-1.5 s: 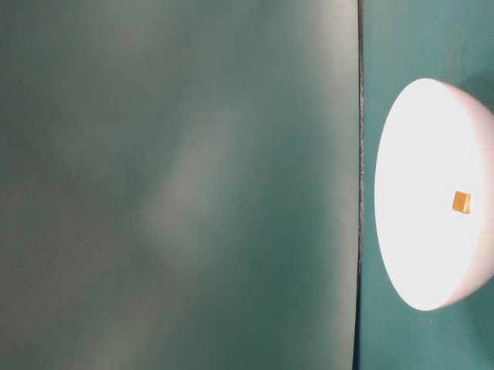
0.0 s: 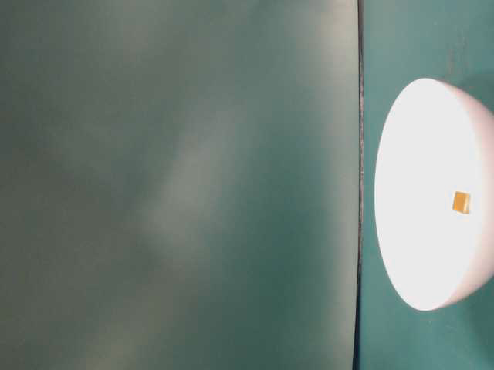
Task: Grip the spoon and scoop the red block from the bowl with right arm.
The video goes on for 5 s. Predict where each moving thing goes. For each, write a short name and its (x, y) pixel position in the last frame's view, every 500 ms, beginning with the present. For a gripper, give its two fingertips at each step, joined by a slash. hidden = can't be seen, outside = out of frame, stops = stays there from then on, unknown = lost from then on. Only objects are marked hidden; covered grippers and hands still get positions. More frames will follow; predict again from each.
pink-red plastic spoon: hidden hidden hidden hidden hidden hidden hidden hidden (461, 69) (394, 69) (341, 79)
white bowl: (437, 194) (437, 194) (437, 194) (437, 194) (437, 194) (437, 194) (437, 194) (437, 194) (436, 197) (435, 203) (434, 208)
robot's right gripper: outside outside outside outside outside outside outside outside outside outside outside/(276, 3)

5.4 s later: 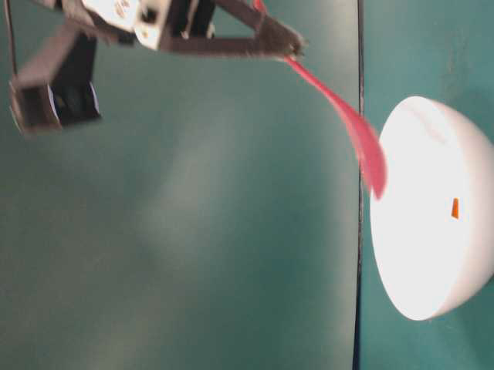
pink-red plastic spoon: (345, 116) (389, 123) (411, 132) (421, 146) (423, 164) (418, 186) (413, 206) (424, 187) (429, 151) (425, 141) (423, 153)
small red block: (461, 209) (461, 209) (461, 214) (463, 231) (459, 249) (446, 269) (432, 280) (438, 253) (451, 229) (453, 227) (445, 237)
robot's right gripper: (286, 50)/(295, 55) (327, 90)/(322, 92) (362, 98)/(350, 100) (378, 114)/(364, 115) (379, 133)/(364, 133) (376, 152)/(361, 150) (370, 170)/(356, 166) (388, 154)/(371, 151) (406, 98)/(389, 98) (395, 96)/(379, 96) (387, 111)/(373, 108)

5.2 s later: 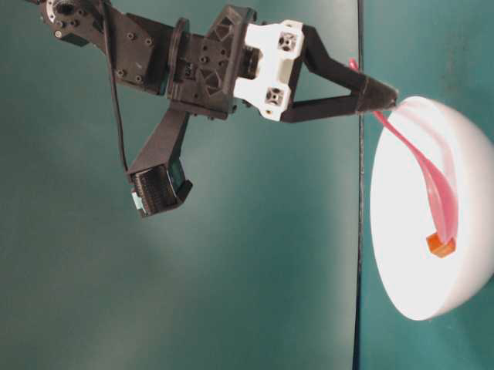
pink-red plastic spoon: (422, 160) (428, 147) (429, 145) (434, 159) (433, 168) (441, 142) (434, 134) (417, 132) (399, 130) (382, 126) (377, 127)
small red block: (441, 244) (450, 235) (452, 234) (446, 237) (437, 232) (445, 216) (454, 218) hidden hidden hidden hidden
robot's right gripper: (397, 110)/(381, 108) (398, 106)/(383, 104) (404, 102)/(387, 101) (412, 116)/(395, 113) (408, 133)/(392, 127) (426, 92)/(407, 90) (410, 93)/(393, 90) (386, 127)/(372, 120) (370, 98)/(358, 94) (315, 85)/(316, 82) (310, 86)/(311, 83)

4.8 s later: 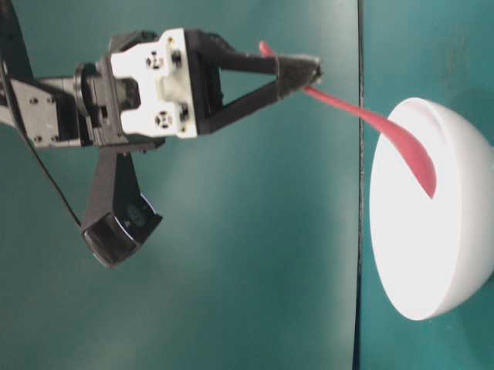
pink-red plastic spoon: (377, 123) (377, 133) (390, 130) (402, 127) (414, 123) (417, 127) (423, 150) (423, 177) (423, 192) (426, 161) (426, 139)
small red block: hidden hidden hidden hidden hidden hidden (463, 218) (458, 216) (456, 208) stops
robot's right gripper: (314, 80)/(314, 78) (308, 81)/(309, 79) (308, 82)/(310, 80) (342, 75)/(339, 73) (356, 87)/(352, 83) (358, 88)/(353, 84) (369, 105)/(363, 100) (374, 129)/(367, 120) (383, 145)/(375, 135) (385, 121)/(378, 113) (383, 99)/(375, 93)

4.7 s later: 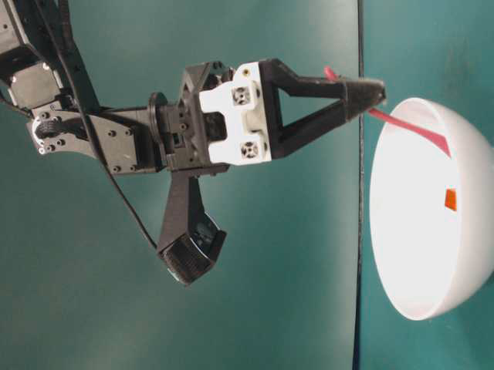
pink-red plastic spoon: (428, 136) (425, 140) (421, 163) (420, 190) (419, 193) (412, 202) (406, 210) (402, 216) (406, 211) (409, 206) (408, 195)
small red block: (455, 200) (453, 209) (445, 230) (433, 249) (427, 250) (419, 261) (413, 270) (408, 277) (409, 269) (410, 261) (411, 248)
white bowl: (434, 209) (434, 209) (434, 209) (434, 209) (433, 212) (431, 220) (429, 225) (427, 227) (429, 219) (431, 210) (431, 207)
robot's right gripper: (386, 105)/(378, 99) (379, 100)/(371, 94) (377, 126)/(369, 117) (376, 153)/(367, 142) (386, 135)/(374, 125) (383, 154)/(371, 142) (381, 164)/(366, 154) (391, 170)/(373, 160) (394, 148)/(376, 142) (397, 149)/(374, 146) (397, 141)/(373, 136)

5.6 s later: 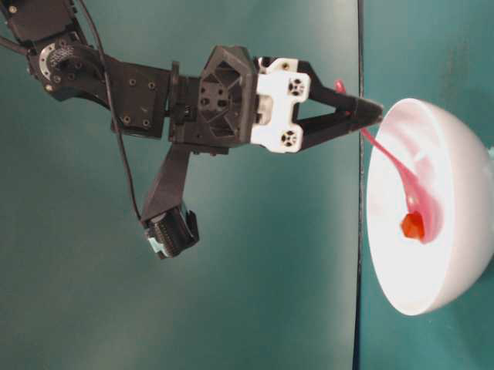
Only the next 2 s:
pink-red plastic spoon: (404, 175) (376, 198) (311, 175) (244, 161) (221, 158)
small red block: (413, 226) (388, 250) (320, 231) (250, 222) (226, 220)
robot's right gripper: (386, 126)/(363, 119) (364, 153)/(344, 143) (292, 126)/(280, 119) (210, 108)/(210, 102) (190, 106)/(195, 98)

